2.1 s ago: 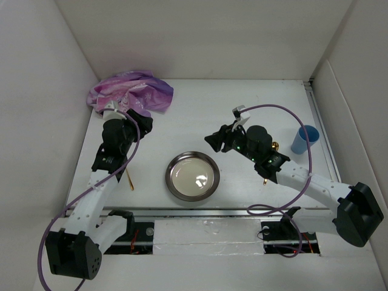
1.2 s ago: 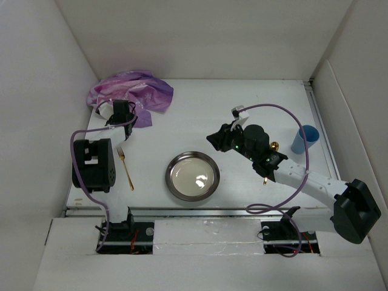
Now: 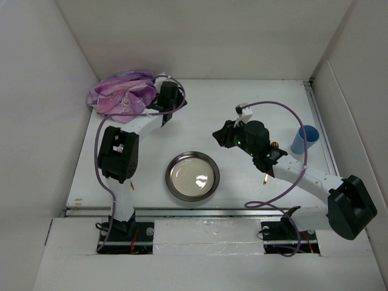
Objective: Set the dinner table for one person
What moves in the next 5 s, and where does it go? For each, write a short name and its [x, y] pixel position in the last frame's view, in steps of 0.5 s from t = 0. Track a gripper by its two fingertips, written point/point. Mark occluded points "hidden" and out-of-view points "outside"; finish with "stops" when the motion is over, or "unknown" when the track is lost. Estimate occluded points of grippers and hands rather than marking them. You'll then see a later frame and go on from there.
purple Elsa cloth placemat: [129, 96] [132, 96] [132, 96] [139, 96] [157, 103] [162, 107] [162, 107] [164, 105] [171, 99] [181, 104] [184, 115]
robot's left gripper: [176, 103]/[183, 99] [125, 128]/[130, 119] [136, 119]/[136, 117] [152, 117]/[153, 116] [191, 111]/[199, 106] [157, 121]/[163, 116] [140, 152]/[144, 142] [146, 139]/[147, 138] [136, 77]/[137, 76] [137, 139]/[145, 128] [139, 151]/[144, 141]
robot's right gripper: [213, 133]/[218, 132] [211, 134]/[215, 133] [210, 134]/[215, 133] [213, 133]/[213, 133] [225, 126]/[233, 126] [212, 115]/[220, 118] [203, 114]/[210, 118] [199, 106]/[201, 108] [209, 85]/[209, 85] [223, 128]/[223, 128] [231, 126]/[238, 129]

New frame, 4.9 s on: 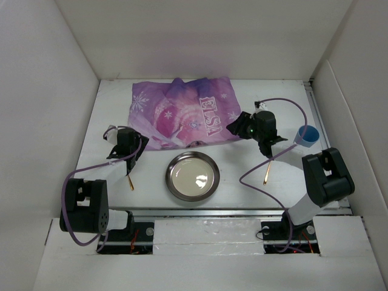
purple Elsa cloth placemat: [184, 115] [184, 115] [184, 115] [184, 115] [183, 115] [183, 114] [197, 102] [198, 116] [198, 60] [197, 89] [197, 110]
robot's left gripper: [139, 148]/[145, 137] [136, 152]/[140, 142] [138, 149]/[139, 147] [138, 148]/[138, 147] [136, 142]/[137, 141] [135, 140]/[136, 138] [112, 69]/[112, 68] [126, 65]/[127, 64] [129, 45]/[130, 44] [148, 125]/[149, 124] [149, 132]/[150, 131]
robot's right gripper: [227, 127]/[233, 128] [238, 140]/[245, 144] [238, 135]/[244, 141] [237, 134]/[237, 134] [232, 133]/[236, 138] [235, 135]/[235, 135] [274, 62]/[274, 62] [261, 66]/[261, 66] [262, 36]/[262, 36] [248, 117]/[248, 117] [251, 128]/[251, 128]

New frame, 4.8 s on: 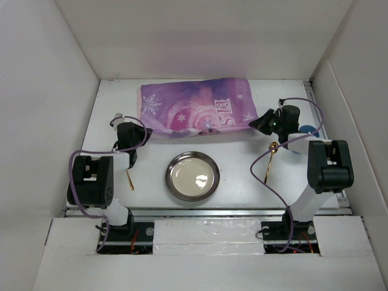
purple Elsa cloth placemat: [196, 108] [198, 113] [199, 116] [199, 119] stops
round metal plate: [192, 176] [192, 176] [192, 176] [192, 176] [192, 176] [192, 176] [191, 177] [190, 175] [194, 133] [196, 119] [197, 120]
robot's left gripper: [150, 130]/[151, 128] [148, 135]/[149, 133] [148, 143]/[148, 142] [148, 148]/[149, 147] [139, 145]/[144, 139] [168, 133]/[169, 132] [153, 125]/[161, 124] [143, 125]/[152, 123] [138, 125]/[148, 124] stops
robot's right gripper: [250, 124]/[250, 124] [248, 140]/[248, 140] [249, 146]/[249, 146] [251, 144]/[252, 144] [255, 141]/[260, 143] [221, 163]/[228, 163] [209, 174]/[213, 175] [209, 174]/[209, 174] [211, 118]/[211, 118] [213, 120]/[213, 120] [214, 120]/[215, 122]

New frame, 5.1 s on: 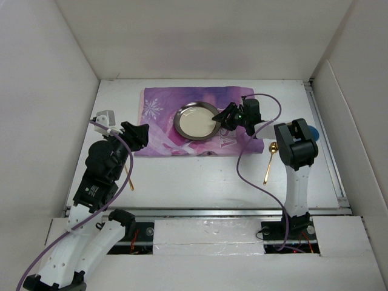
gold fork: [125, 167] [125, 167] [125, 167] [125, 167] [125, 167] [130, 158] [157, 117] [158, 126] stops
robot's left gripper: [137, 126]/[147, 124] [142, 131]/[145, 130] [117, 150]/[126, 144] [120, 166]/[125, 162] [121, 164]/[123, 163] [123, 158]/[124, 157] [156, 103]/[158, 103] [158, 116]/[160, 116] [160, 122]/[162, 122] [160, 109]/[164, 109] [163, 123]/[165, 123]
robot's right gripper: [213, 118]/[217, 123] [220, 109]/[228, 113] [211, 128]/[211, 128] [231, 123]/[231, 123] [234, 122]/[234, 122] [238, 123]/[238, 123] [236, 125]/[236, 125] [233, 126]/[234, 126] [231, 127]/[233, 127] [232, 128]/[232, 128] [250, 136]/[250, 136]

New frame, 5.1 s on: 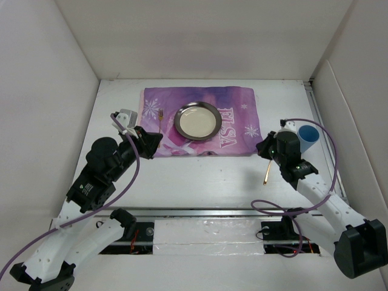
gold spoon: [270, 161] [270, 161] [271, 161] [271, 161] [262, 154] [235, 122] stops
robot's left gripper: [161, 133]/[163, 134] [155, 148]/[159, 150] [152, 149]/[156, 151] [151, 148]/[156, 151] [150, 147]/[155, 149] [154, 145]/[158, 146] [155, 144]/[160, 145] stops
robot's right gripper: [257, 145]/[257, 145] [266, 161]/[272, 164] [272, 160]/[276, 162] [271, 160]/[272, 160] [266, 150]/[266, 150] [231, 119]/[231, 119] [234, 120]/[234, 120] [235, 123]/[235, 123] [233, 121]/[235, 122] [252, 113]/[252, 113] [305, 120]/[313, 126]

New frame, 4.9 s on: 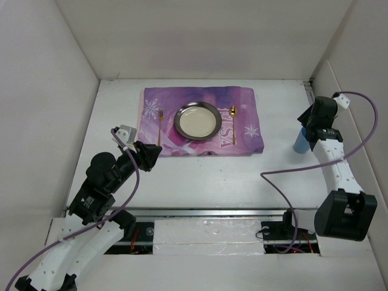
blue plastic cup: [307, 138] [305, 135] [280, 109] [256, 94] [246, 89] [245, 90] [250, 103] [252, 109] [252, 108] [252, 96] [253, 76]
robot's right gripper: [306, 116]/[313, 122] [301, 129]/[303, 130] [273, 93]/[273, 93] [246, 80]/[246, 80] [242, 82]/[242, 82] [235, 88]/[246, 89] [240, 52]/[260, 54] [253, 112]/[253, 112] [242, 116]/[252, 119] [248, 92]/[248, 92] [247, 80]/[247, 80]

